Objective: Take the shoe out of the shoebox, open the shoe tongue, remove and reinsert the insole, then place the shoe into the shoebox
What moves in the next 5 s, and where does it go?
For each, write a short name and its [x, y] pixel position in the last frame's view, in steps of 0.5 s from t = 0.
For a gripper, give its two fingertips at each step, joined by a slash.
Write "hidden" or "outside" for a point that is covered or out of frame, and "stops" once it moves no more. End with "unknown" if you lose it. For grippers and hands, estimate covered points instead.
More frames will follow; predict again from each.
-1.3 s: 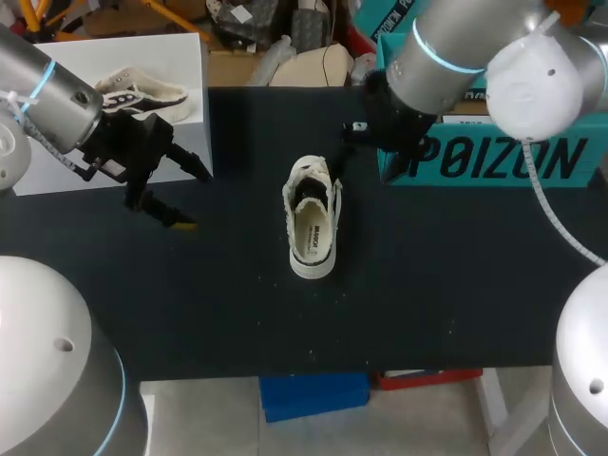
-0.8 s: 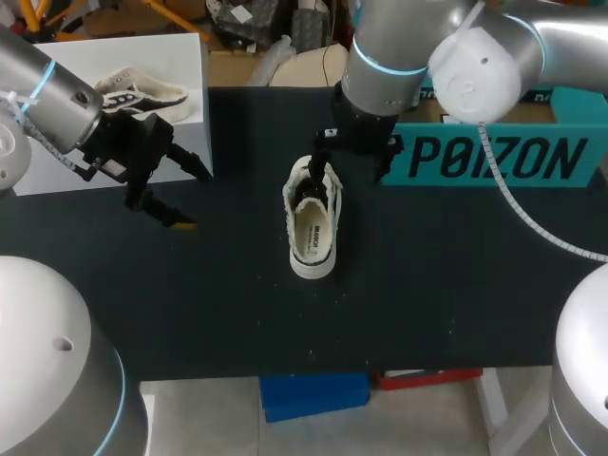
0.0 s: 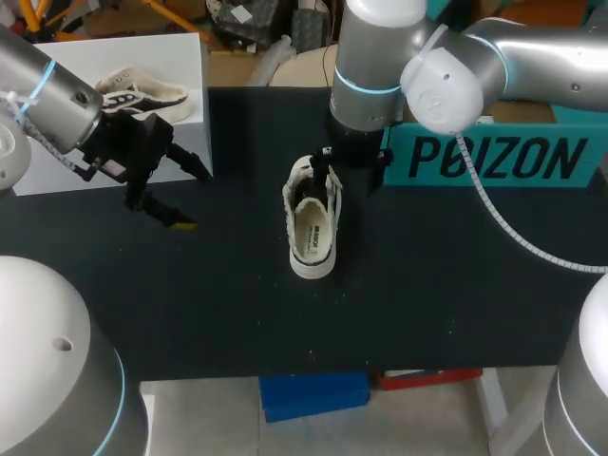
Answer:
black and white canvas sneaker: [312, 218] [312, 218] [312, 218] [314, 218] [327, 196] [345, 158] [362, 132] [377, 112] [410, 105] [459, 82] [492, 78]
robot's right gripper: [322, 199]/[362, 194] [322, 212]/[356, 205] [328, 213]/[348, 211] [335, 219]/[342, 219] [341, 211]/[342, 211] [359, 157]/[360, 157] [390, 115]/[390, 115] [390, 108]/[390, 108] [411, 97]/[411, 96] [463, 71]/[463, 70] [498, 67]/[498, 67]

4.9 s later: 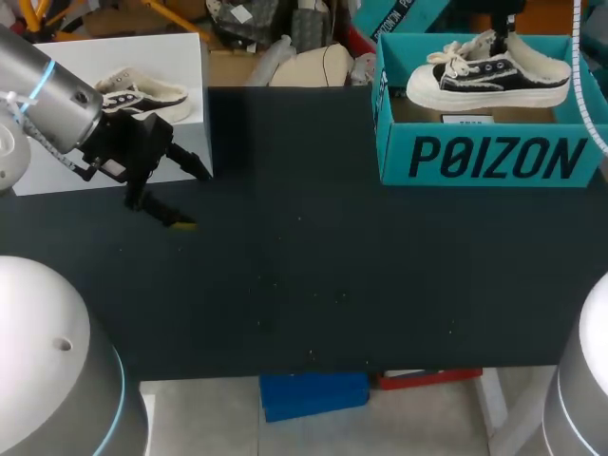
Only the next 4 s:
black and white canvas sneaker: [490, 77] [499, 82] [488, 105] [485, 116] [483, 127] stops
robot's right gripper: [493, 68]/[493, 68] [504, 72]/[504, 72] [496, 101]/[496, 101] [486, 129]/[486, 129] [482, 130]/[482, 130] [478, 130]/[478, 128] [483, 128]/[487, 111] [490, 99]/[501, 78] [457, 73]/[476, 49]

